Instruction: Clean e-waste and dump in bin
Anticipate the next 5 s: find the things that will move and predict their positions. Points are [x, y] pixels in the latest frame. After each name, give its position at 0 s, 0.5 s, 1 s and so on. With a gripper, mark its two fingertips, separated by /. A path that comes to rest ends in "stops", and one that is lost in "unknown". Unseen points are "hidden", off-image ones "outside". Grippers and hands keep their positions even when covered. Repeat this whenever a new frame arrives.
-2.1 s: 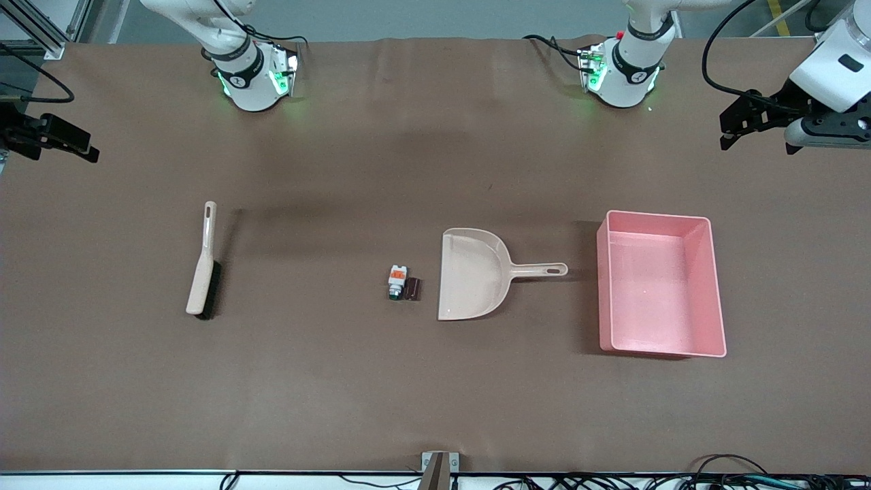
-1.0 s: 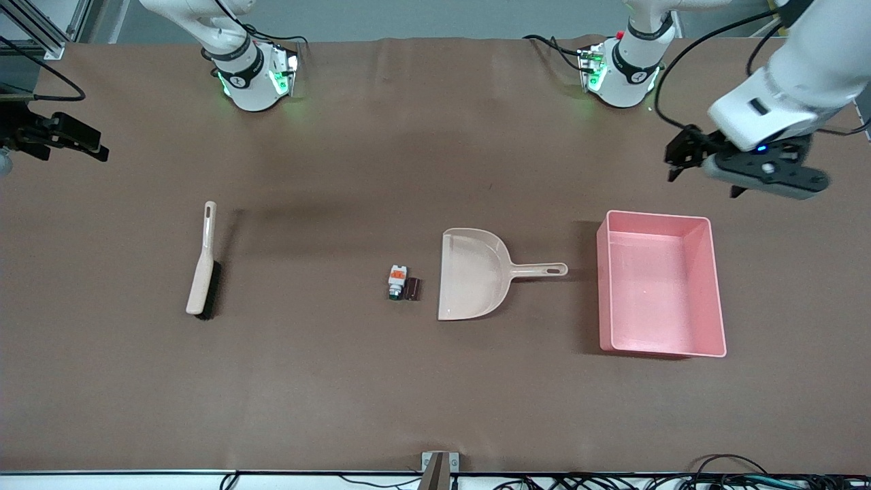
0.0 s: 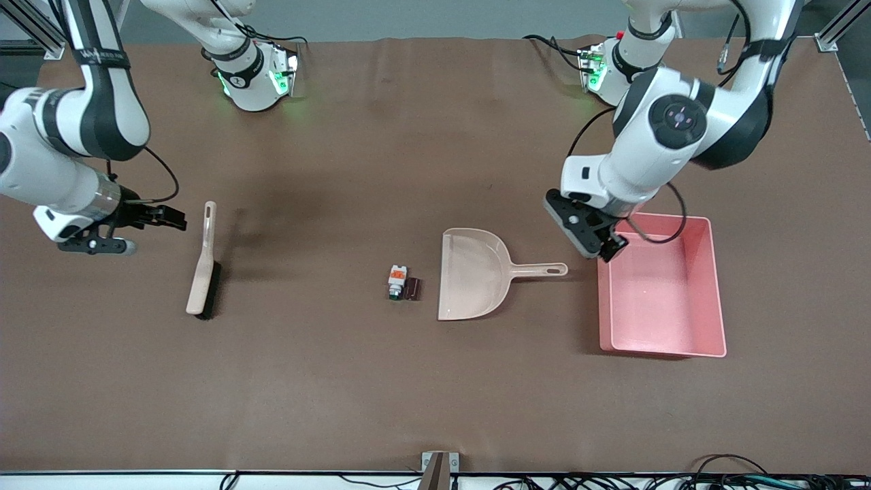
beige hand brush: [204, 268] [204, 268] [204, 268] [204, 268] [204, 268] [200, 271] [206, 273] [241, 273] [295, 269] [349, 265] [384, 261]
robot's left gripper: [562, 222]/[588, 256] [529, 239]/[539, 275] [522, 249]/[527, 282] [518, 256]/[521, 285] [519, 258]/[521, 284] [513, 259]/[514, 280] [513, 264]/[513, 281] [514, 269]/[514, 282] [518, 273]/[518, 285] [517, 271]/[518, 284] [510, 271]/[510, 283]
robot's right gripper: [143, 225]/[182, 226] [172, 226]/[208, 226] [189, 227]/[221, 227] [196, 228]/[219, 228] [202, 229]/[212, 229] [200, 229]/[210, 229] [197, 234]/[207, 233] [247, 230]/[257, 230] [316, 209]/[326, 211] [373, 210]/[382, 212] [384, 220]/[394, 221]

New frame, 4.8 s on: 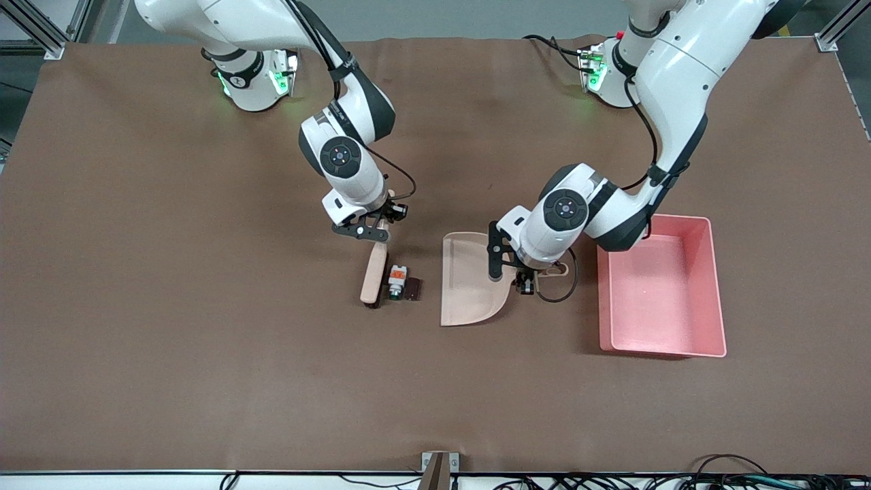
beige hand brush: [377, 263] [393, 260] [409, 257] [428, 249] [428, 242] [394, 250] [296, 267] [224, 258] [207, 251] [196, 244] [205, 240]
beige dustpan: [483, 278] [475, 277] [467, 275] [464, 276] [464, 276] [464, 283] [459, 288] [457, 296] [491, 311] [535, 321] [573, 319]
white and green push-button switch: [397, 282] [409, 282] [421, 283] [436, 280] [441, 279] [441, 286] [436, 292] [434, 300] [468, 314] [511, 323] [550, 320]
dark cylindrical capacitor: [412, 289] [422, 291] [432, 294] [452, 301] [452, 299] [449, 304] [444, 310] [441, 316] [492, 339] [546, 355] [582, 350]
robot's left gripper: [516, 271]/[516, 283] [504, 271]/[504, 283] [499, 269]/[499, 282] [499, 270]/[499, 282] [499, 270]/[499, 283] [498, 276]/[499, 288] [495, 282]/[495, 294] [493, 287]/[495, 300] [520, 304]/[523, 318] [579, 308]/[583, 323] [625, 303]/[630, 319]
robot's right gripper: [381, 218]/[391, 219] [393, 219]/[403, 220] [413, 220]/[422, 221] [435, 209]/[444, 211] [442, 196]/[452, 198] [406, 205]/[417, 207] [305, 220]/[316, 222] [226, 215]/[236, 217] [195, 208]/[204, 210] [196, 202]/[205, 203] [189, 198]/[213, 200]

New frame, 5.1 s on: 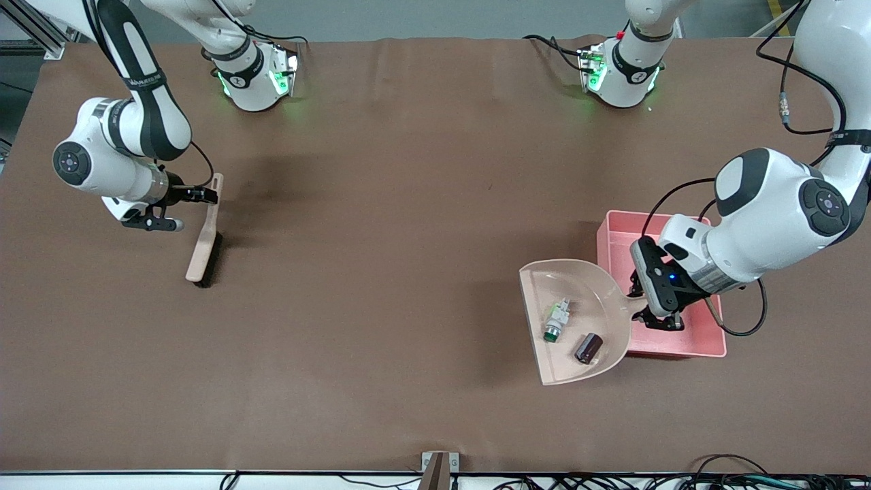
beige dustpan: [580, 318] [600, 312] [641, 302] [682, 288] [716, 272] [741, 278] [748, 285] [754, 290] [742, 303] [666, 312] [569, 300]
white and green push-button switch: [557, 320] [574, 315] [613, 303] [652, 288] [687, 271] [709, 278] [712, 285] [642, 264] [616, 249] [615, 245] hidden
dark cylindrical capacitor: [588, 348] [589, 326] [626, 315] [664, 300] [697, 284] [720, 289] [722, 297] [675, 319] [648, 336] hidden [642, 343]
robot's left gripper: [626, 303]/[631, 319] [649, 297]/[654, 313] [695, 296]/[700, 312] [734, 283]/[737, 299] [771, 267]/[773, 282] [798, 269]/[801, 284] [801, 277]/[804, 292] [811, 280]/[814, 295] [813, 285]/[819, 301] [718, 293]/[724, 308] [611, 288]/[614, 302]
robot's right gripper: [188, 197]/[214, 199] [151, 199]/[188, 201] [96, 196]/[144, 194] [34, 190]/[92, 184] [22, 189]/[83, 183] outside/[57, 179] [12, 192]/[70, 189] [30, 187]/[86, 184] [39, 178]/[92, 181] stops

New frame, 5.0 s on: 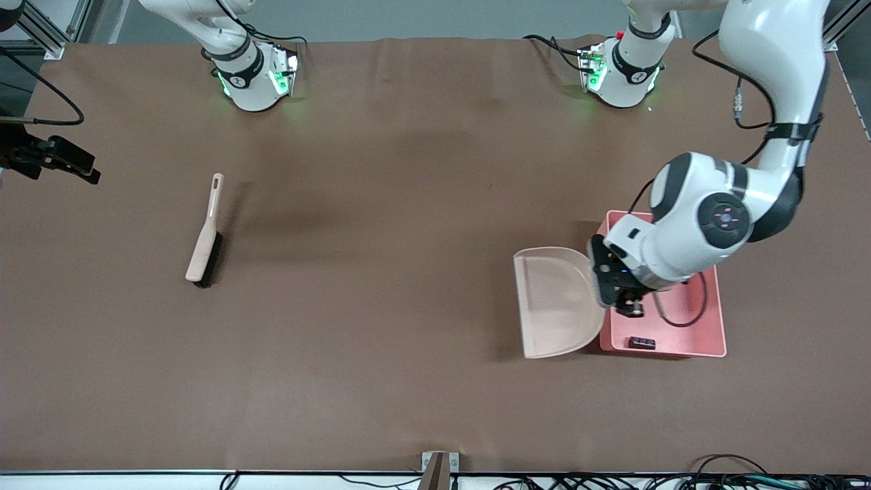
beige dustpan: [563, 299] [514, 288] [500, 279] [497, 275] [492, 273] [487, 273] [483, 272] stops
robot's left gripper: [607, 287]/[610, 302] [551, 282]/[551, 296] [534, 273]/[535, 286] [530, 267]/[531, 280] [525, 264]/[527, 277] [517, 263]/[518, 276] [515, 265]/[516, 278] [513, 264]/[515, 288] [527, 269]/[547, 305] [604, 258]/[650, 281] [701, 223]/[762, 232]

